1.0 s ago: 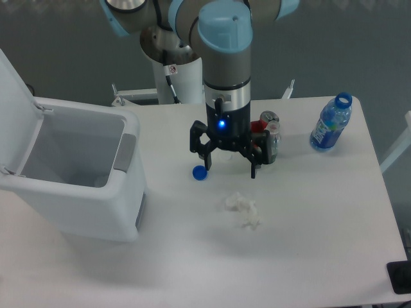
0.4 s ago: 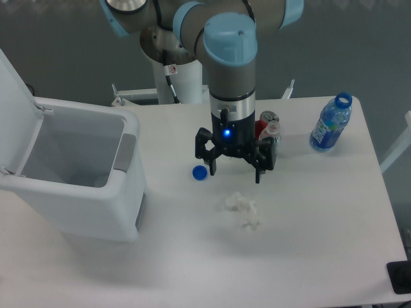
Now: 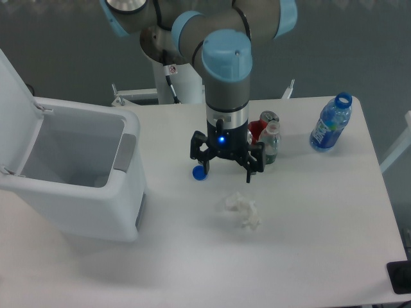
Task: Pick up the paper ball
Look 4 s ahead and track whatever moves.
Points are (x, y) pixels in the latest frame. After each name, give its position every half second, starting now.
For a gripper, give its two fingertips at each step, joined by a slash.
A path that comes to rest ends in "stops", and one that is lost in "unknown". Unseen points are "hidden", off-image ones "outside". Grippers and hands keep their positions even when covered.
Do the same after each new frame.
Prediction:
small crumpled white paper: (251, 219) (251, 219) (251, 219) (251, 219) (251, 219) (251, 219) (251, 222) (251, 227) (252, 232)
gripper: (246, 179)/(208, 171) (242, 185)/(207, 175) (246, 189)/(212, 180) (249, 199)/(219, 183) (247, 204)/(220, 186) (240, 202)/(226, 193) (236, 201)/(236, 201) (240, 201)/(240, 201) (223, 196)/(223, 196)

